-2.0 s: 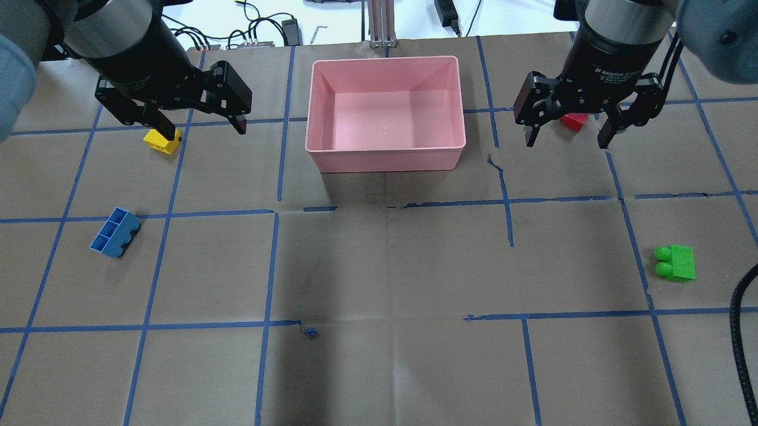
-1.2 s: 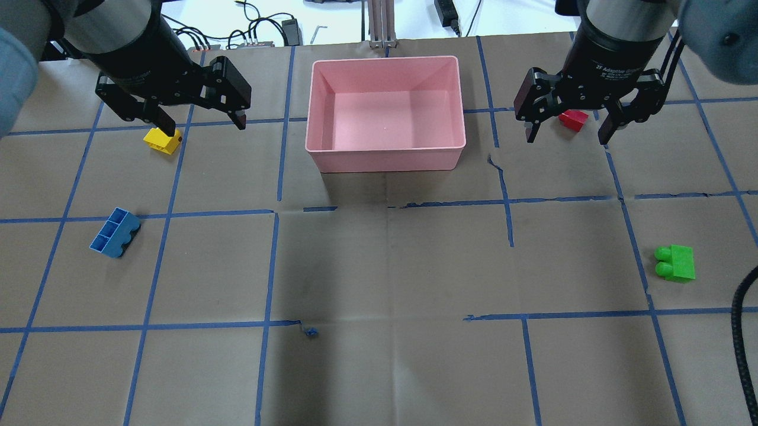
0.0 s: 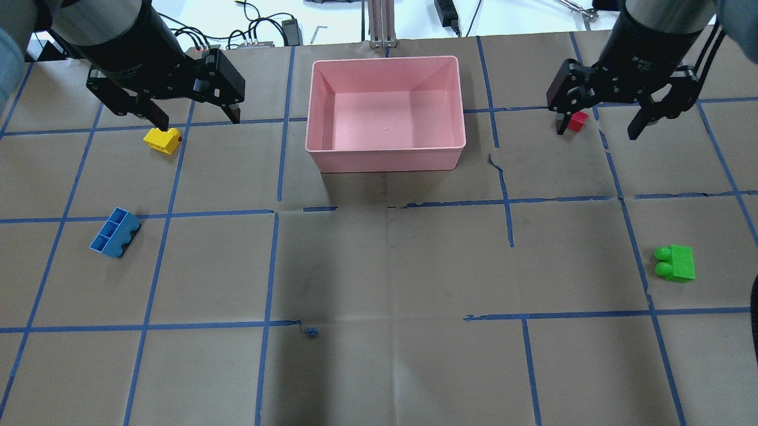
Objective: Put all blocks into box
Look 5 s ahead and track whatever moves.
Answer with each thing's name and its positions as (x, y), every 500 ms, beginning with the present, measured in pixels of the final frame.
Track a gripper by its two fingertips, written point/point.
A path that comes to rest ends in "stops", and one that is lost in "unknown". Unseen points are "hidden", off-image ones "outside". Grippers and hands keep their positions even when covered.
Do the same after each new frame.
blue block: (115, 232) (115, 232) (115, 232) (115, 232) (115, 232) (115, 232) (115, 232) (113, 227) (110, 219) (183, 144) (290, 98)
green block: (675, 263) (675, 263) (675, 263) (675, 263) (675, 263) (675, 263) (675, 263) (676, 263) (678, 264) (690, 251) (719, 218)
robot's left gripper: (169, 124)/(234, 117) (147, 121)/(212, 112) (73, 136)/(133, 136) (28, 167)/(70, 178) (51, 175)/(85, 189) (82, 200)/(112, 215) (91, 227)/(121, 242) (101, 239)/(127, 251) (105, 225)/(117, 231) (164, 150)/(176, 156) (277, 104)/(289, 112)
robot's right gripper: (577, 128)/(642, 132) (667, 132)/(731, 138) (741, 170)/outside (713, 211)/outside (674, 242)/(728, 250) (658, 255)/(708, 261) (654, 259)/(702, 266) (651, 261)/(697, 268) (657, 263)/(688, 268) (664, 255)/(696, 260) (693, 217)/(728, 221)

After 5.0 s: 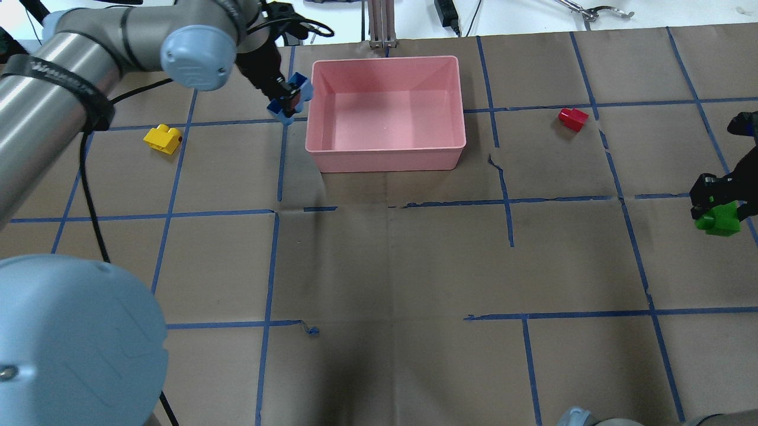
blue block: (290, 98) (339, 93) (368, 118) stops
green block: (719, 218) (704, 170) (628, 110) (542, 110) (461, 99) (445, 114) (429, 129) (424, 134) stops
robot's left gripper: (277, 104)/(289, 112) (344, 91)/(356, 99) (302, 74)/(335, 90) (219, 101)/(255, 113) (175, 125)/(207, 139) (155, 123)/(183, 141) (147, 125)/(176, 144) (141, 127)/(169, 144) (144, 130)/(172, 147) (149, 134)/(172, 148) (149, 128)/(170, 139)
robot's right gripper: (693, 217)/(728, 221) (692, 150)/(731, 150) (603, 115)/(642, 114) (503, 115)/(540, 117) (417, 104)/(449, 105) (387, 110)/(419, 110) (388, 98)/(431, 98) (451, 76)/(500, 80) (518, 63)/(569, 66) (553, 72)/(598, 66) (558, 87)/(589, 68)

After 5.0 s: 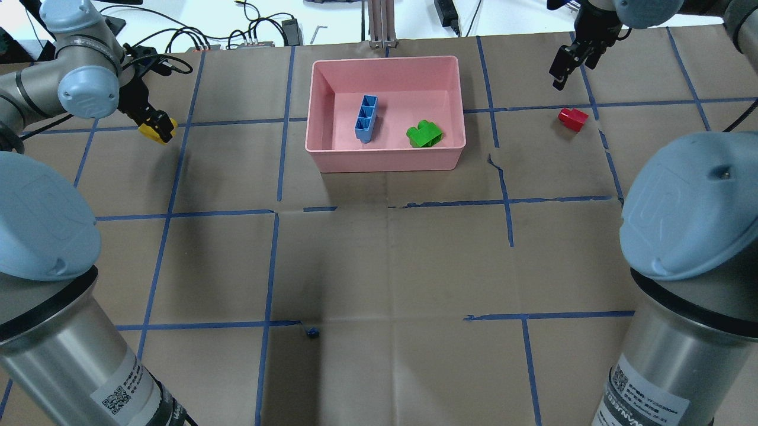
yellow block: (158, 128) (225, 109) (293, 91) (349, 98) (332, 122) stops
red block: (573, 120) (573, 120) (573, 120) (573, 120) (574, 116) (588, 82) (533, 63) (449, 80) (407, 100) (388, 118) (383, 125)
robot's left gripper: (149, 128)/(170, 139) (199, 109)/(225, 116) (289, 95)/(319, 93) (332, 99)/(365, 93) (322, 91)/(367, 83) (266, 88)/(321, 83) (187, 94)/(251, 91) (169, 97)/(235, 92) (150, 97)/(218, 89) (144, 96)/(212, 88) (143, 96)/(211, 88)
robot's right gripper: (558, 87)/(589, 68) (562, 106)/(582, 83) (562, 126)/(577, 103) (566, 129)/(577, 113) (570, 114)/(577, 105) (584, 70)/(594, 61) (530, 56)/(546, 52) (429, 81)/(446, 82) (399, 100)/(419, 102) (390, 87)/(433, 90) (420, 81)/(468, 85)

